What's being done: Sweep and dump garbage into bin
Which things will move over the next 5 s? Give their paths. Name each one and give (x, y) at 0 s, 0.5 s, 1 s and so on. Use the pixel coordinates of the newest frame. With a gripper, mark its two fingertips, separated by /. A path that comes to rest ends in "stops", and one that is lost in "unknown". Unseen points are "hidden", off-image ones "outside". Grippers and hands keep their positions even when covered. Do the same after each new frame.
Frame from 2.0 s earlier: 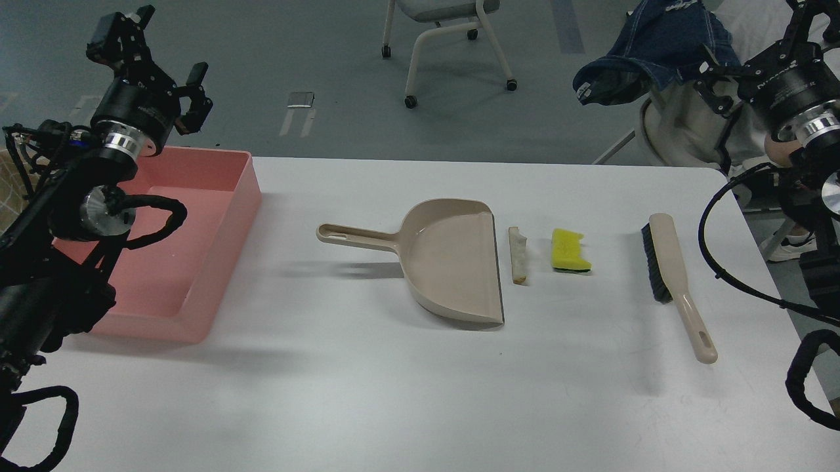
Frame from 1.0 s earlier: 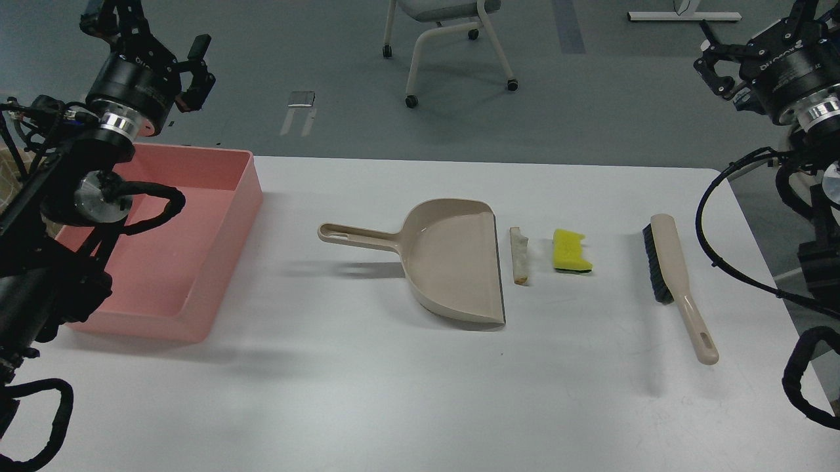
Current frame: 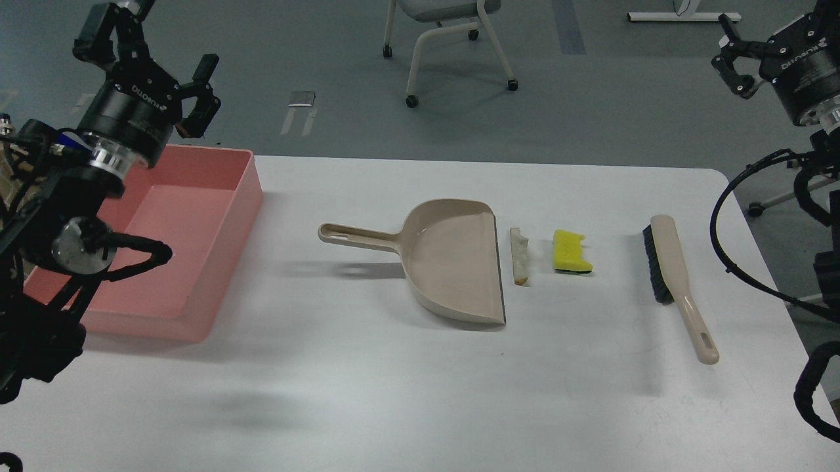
beige dustpan: (440, 257) (440, 257) (440, 257) (440, 257) (440, 257) (440, 257) (440, 257) (442, 253) (436, 243) stops
robot's left gripper: (145, 2)/(203, 58) (195, 150)/(236, 194) (314, 244)/(321, 279) (356, 229)/(357, 263) (361, 222)/(357, 254) (358, 208)/(355, 234) (359, 210)/(356, 232) (357, 217)/(356, 225) (352, 213)/(352, 215) (345, 204)/(345, 204) (345, 204)/(345, 204)
robot's right gripper: outside/(727, 16) (836, 28)/(758, 84) outside/(790, 95) outside/(811, 86) outside/(823, 78) outside/(823, 77) outside/(823, 81) outside/(820, 81) outside/(833, 82) outside (756, 209)/(797, 229)

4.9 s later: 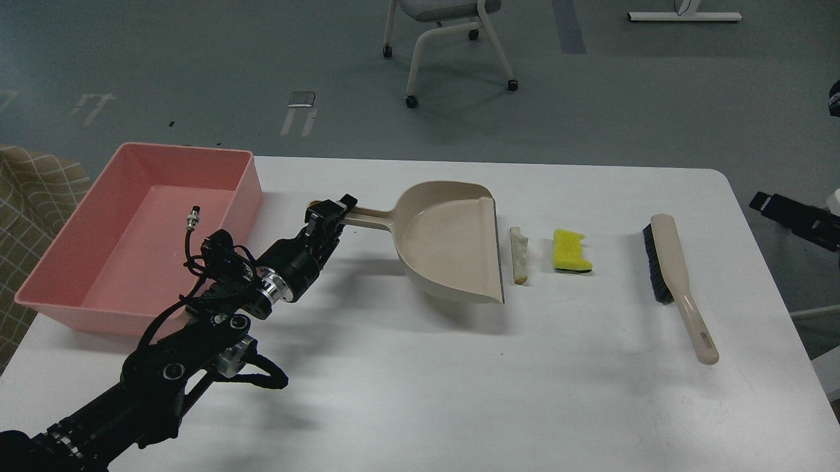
beige dustpan: (433, 237) (433, 241) (436, 249) (436, 248) (433, 246) (427, 251) stops
beige hand brush: (675, 278) (675, 278) (675, 278) (675, 279) (663, 278) (632, 269) (570, 269) (488, 269) (479, 224) (522, 234) (530, 265)
yellow sponge piece: (570, 252) (570, 252) (570, 252) (570, 252) (570, 252) (570, 252) (540, 249) (494, 246) (453, 241) (441, 239) (440, 237)
triangular bread slice: (520, 256) (520, 256) (520, 256) (520, 256) (520, 256) (520, 256) (512, 256) (491, 256) (490, 248) (492, 245) (485, 242)
robot's left gripper: (346, 204)/(346, 204) (345, 208)/(345, 208) (350, 214)/(350, 214) (349, 213)/(349, 213) (346, 212)/(346, 212) (341, 218)/(341, 218) stops
robot's right gripper: (760, 193)/(800, 213) (699, 280)/(747, 296) (666, 301)/(701, 310) (666, 303)/(683, 308) (665, 306)/(672, 308) (646, 306)/(646, 306) (581, 291)/(581, 291) (499, 303)/(499, 303) (466, 248)/(466, 248) (542, 250)/(542, 250) (555, 292)/(555, 292)

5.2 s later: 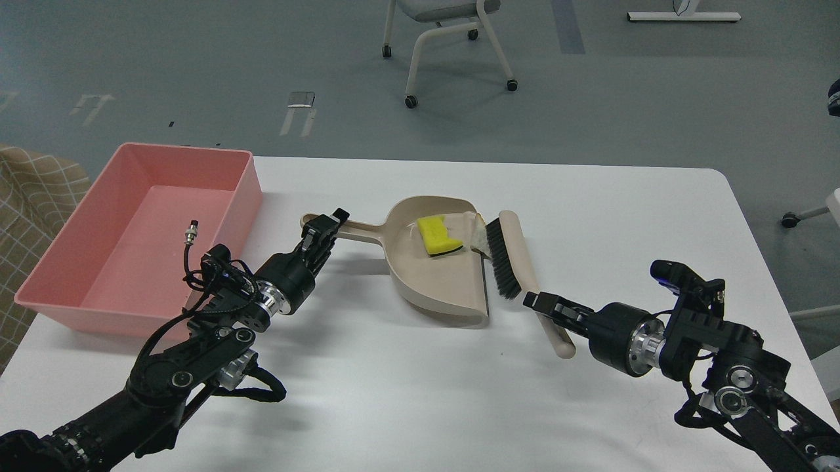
beige dustpan: (423, 253) (420, 254) (428, 248) (432, 243) (431, 243) (429, 243) (428, 243) (428, 243) (424, 235) (408, 205) (349, 109)
beige hand brush: (522, 274) (460, 239) (544, 190) (705, 254) (727, 293) (713, 295) (693, 296) (677, 304) (668, 308) stops
yellow sponge piece: (438, 236) (410, 240) (415, 235) (419, 231) (417, 231) (416, 230) (416, 229) (416, 229) (412, 223) (397, 196) (330, 105)
triangular bread slice: (482, 240) (448, 262) (450, 257) (454, 252) (452, 250) (450, 250) (450, 249) (450, 249) (447, 242) (433, 215) (373, 118)
robot's left gripper: (337, 218)/(337, 218) (335, 219)/(335, 219) (340, 215)/(340, 215) (343, 211)/(343, 211) (342, 211)/(342, 211) (342, 211)/(342, 211) (340, 211)/(340, 211) (341, 210)/(341, 210) (340, 209)/(340, 209) (313, 190)/(313, 190) (233, 99)/(233, 99)
robot's right gripper: (532, 303)/(532, 303) (472, 268)/(472, 268) (544, 222)/(544, 222) (709, 279)/(709, 279) (738, 322)/(738, 322) (717, 317)/(717, 317) (693, 323)/(715, 328) (683, 318)/(718, 328) (719, 177)/(757, 207) (678, 76)/(647, 132) (711, 109)/(664, 161)

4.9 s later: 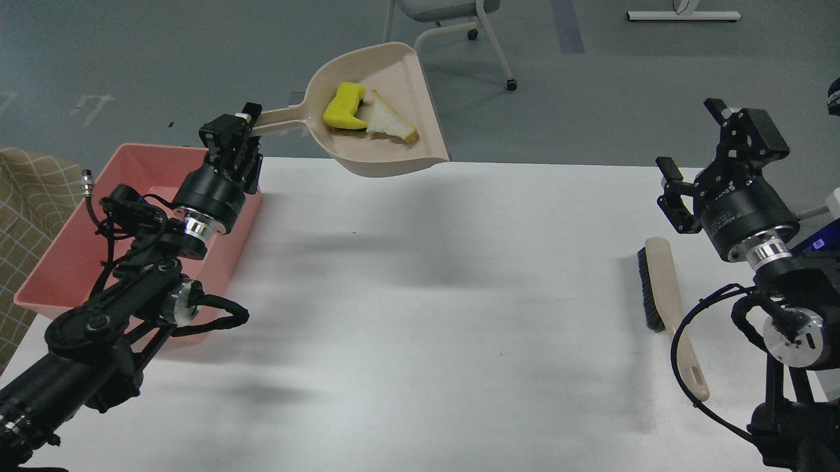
beige dustpan: (365, 111) (220, 94) (151, 153) (116, 158) (93, 126) (178, 95) (343, 131) (457, 220) (465, 242) (451, 242) (450, 244)
yellow sponge piece: (345, 108) (204, 93) (137, 149) (119, 150) (162, 186) (184, 245) stops
triangular bread slice: (388, 119) (248, 110) (178, 172) (150, 185) (184, 215) (206, 249) stops
robot's left gripper: (246, 109)/(246, 109) (92, 96)/(92, 96) (7, 140)/(7, 140) outside outside outside (272, 71)/(272, 71) (388, 186)/(388, 186) (381, 197)/(377, 210) (367, 183)/(357, 214) (336, 156)/(325, 190)
robot's right gripper: (709, 105)/(663, 158) (712, 115)/(666, 167) (711, 127)/(666, 178) (716, 126)/(669, 177) (717, 129)/(669, 179) (718, 130)/(669, 180) (720, 130)/(671, 180) (720, 132)/(671, 181) (719, 133)/(670, 183) (717, 137)/(669, 187) (718, 141)/(670, 190)

